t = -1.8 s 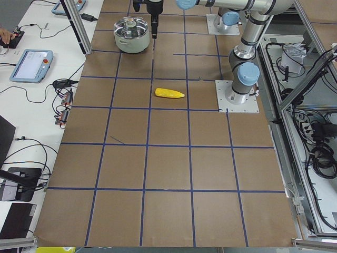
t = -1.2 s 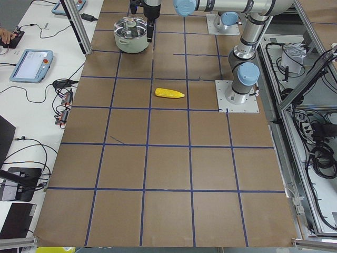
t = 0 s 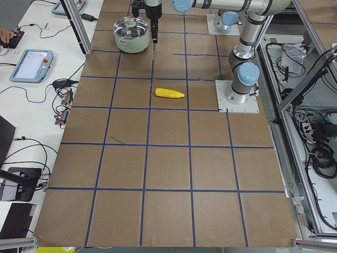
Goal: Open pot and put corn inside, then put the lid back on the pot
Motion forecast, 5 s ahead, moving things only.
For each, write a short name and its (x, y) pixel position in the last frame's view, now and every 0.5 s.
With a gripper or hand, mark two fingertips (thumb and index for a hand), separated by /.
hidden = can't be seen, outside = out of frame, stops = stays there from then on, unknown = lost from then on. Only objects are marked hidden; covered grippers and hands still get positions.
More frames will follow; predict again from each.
glass pot lid: (131, 27) (131, 27) (131, 27) (131, 27) (131, 27) (131, 27) (131, 27) (131, 27) (131, 27) (135, 19) (141, 8)
robot's left gripper: (155, 43)/(156, 32) (156, 45)/(156, 33) (156, 46)/(156, 34) (155, 46)/(155, 35) (154, 46)/(154, 35) (155, 47)/(155, 35) (154, 47)/(155, 36) (154, 47)/(155, 36) (154, 47)/(155, 36) (154, 60)/(156, 48) (158, 80)/(160, 68)
robot's right gripper: outside outside (133, 8)/(135, 1) (130, 14)/(133, 8) (129, 20)/(132, 13) (130, 24)/(133, 17) (130, 26)/(133, 19) (131, 26)/(132, 20) (131, 25)/(132, 21) (131, 23)/(132, 19) (135, 10)/(136, 6)

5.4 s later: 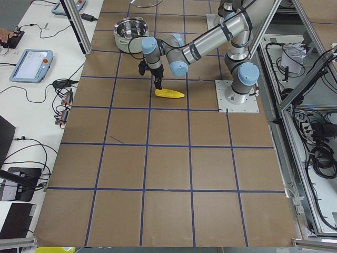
yellow corn cob: (169, 93) (169, 93) (169, 92) (165, 88) (156, 77) (145, 58) (134, 40) (127, 30) (129, 31) (130, 32) (131, 33)
operator's hand: (11, 33)/(7, 41) (11, 34)/(11, 39) (12, 34)/(14, 36) outside outside outside outside (15, 33)/(17, 39) outside outside outside
robot's left gripper: (161, 89)/(162, 78) (161, 95)/(162, 85) (163, 96)/(164, 88) (161, 95)/(161, 90) (148, 78)/(149, 73) (133, 50)/(134, 46) (121, 31)/(122, 29) (121, 30)/(122, 27) (122, 32)/(123, 28) (125, 38)/(128, 29) (127, 35)/(129, 26)

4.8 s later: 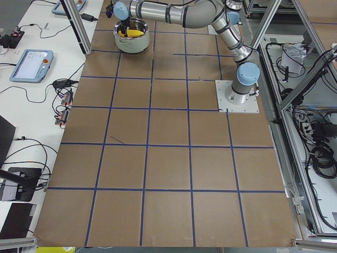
glass pot lid: hidden hidden hidden hidden (135, 8) (134, 13) (131, 19) (129, 25) stops
robot's left gripper: (126, 37)/(129, 27) (128, 34)/(129, 24) (138, 35)/(139, 25) (158, 36)/(157, 25) (158, 38)/(157, 28) (157, 39)/(156, 28) (157, 40)/(158, 30) stops
robot's right gripper: outside outside outside outside (138, 4)/outside (128, 14)/(128, 9) (126, 19)/(126, 14) (129, 23)/(129, 18) stops

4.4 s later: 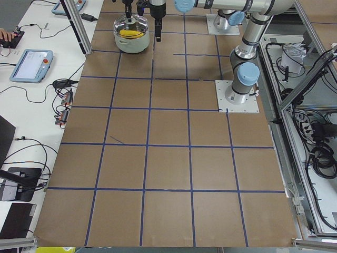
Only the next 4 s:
robot's right gripper: (131, 22)/(131, 18) (131, 23)/(132, 18) (131, 23)/(132, 19) (131, 23)/(131, 17) (129, 18)/(129, 10) outside outside outside outside

